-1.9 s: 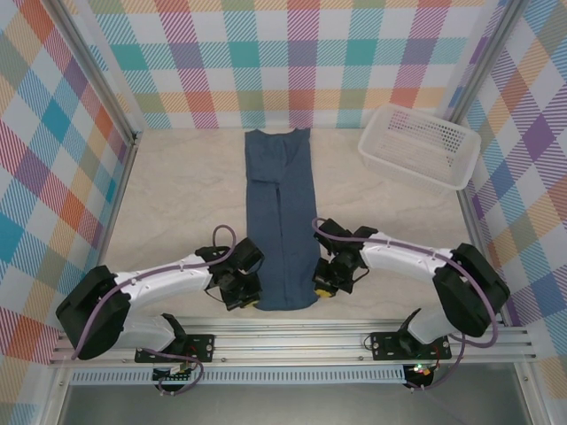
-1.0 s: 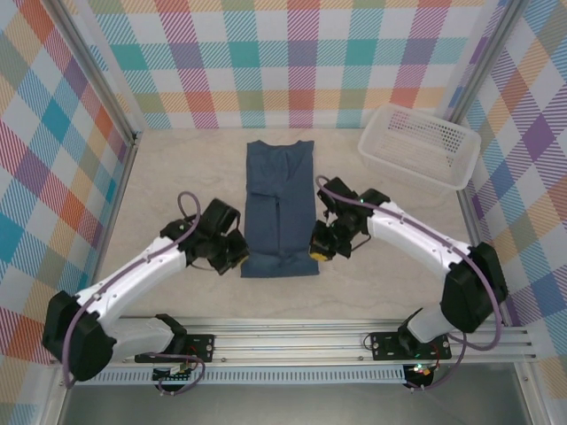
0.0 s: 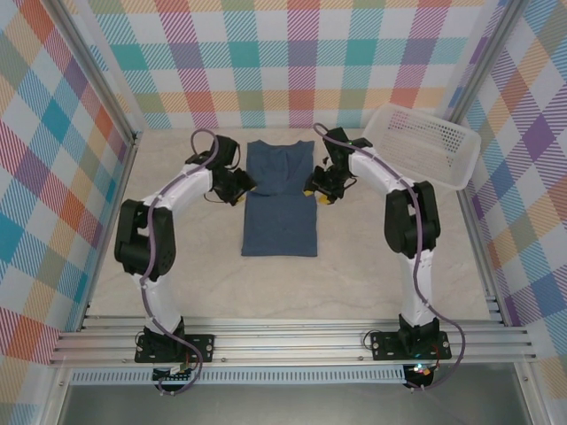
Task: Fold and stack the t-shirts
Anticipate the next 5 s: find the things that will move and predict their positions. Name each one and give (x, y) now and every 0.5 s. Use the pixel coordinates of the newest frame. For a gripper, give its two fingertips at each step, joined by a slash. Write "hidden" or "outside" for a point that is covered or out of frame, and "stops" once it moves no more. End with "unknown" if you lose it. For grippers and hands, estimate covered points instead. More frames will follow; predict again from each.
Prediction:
dark blue t-shirt: (280, 201) (280, 201) (280, 207) (281, 218) (281, 228) (284, 237) (286, 241) (286, 238) (287, 231) (288, 226) (288, 226)
robot's left gripper: (243, 198)/(252, 189) (237, 245)/(246, 236) (245, 257)/(253, 250) (251, 247)/(251, 247) (252, 285)/(252, 285) (244, 298)/(244, 298) (249, 254)/(249, 254) (248, 229)/(248, 229) (260, 199)/(260, 199) (246, 203)/(257, 193) (251, 220)/(260, 216)
robot's right gripper: (307, 195)/(318, 200) (313, 238)/(324, 244) (308, 250)/(318, 256) (311, 248)/(311, 248) (317, 276)/(317, 276) (323, 289)/(323, 289) (322, 248)/(322, 248) (319, 223)/(319, 223) (318, 203)/(318, 203) (326, 196)/(337, 203) (329, 226)/(341, 233)

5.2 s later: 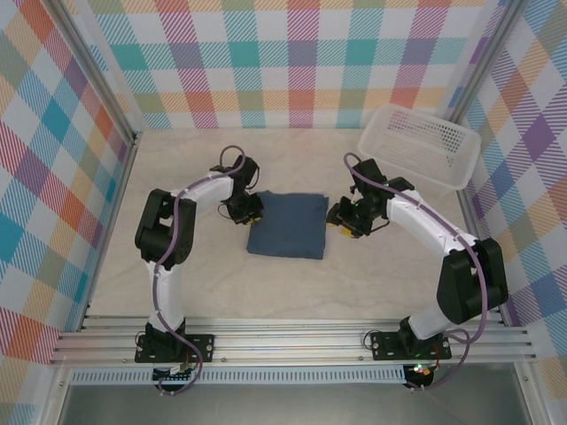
dark blue t-shirt: (288, 226) (247, 201) (193, 173) (183, 166) (182, 166) (179, 164) stops
robot's left gripper: (254, 221)/(256, 220) (224, 186)/(224, 186) (158, 157)/(158, 157) (158, 162)/(171, 153) (201, 165)/(211, 158) (190, 166)/(200, 158) (191, 164)/(203, 151) (156, 149)/(183, 126) (151, 252)/(182, 241) (167, 216)/(196, 208) (172, 214)/(201, 208)
robot's right gripper: (329, 224)/(341, 231) (335, 237)/(346, 244) (344, 249)/(355, 257) (342, 251)/(353, 259) (338, 244)/(349, 253) (340, 246)/(350, 254) (344, 245)/(356, 254) (383, 194)/(415, 209) (389, 227)/(421, 232) (380, 207)/(409, 210) (379, 204)/(408, 206)

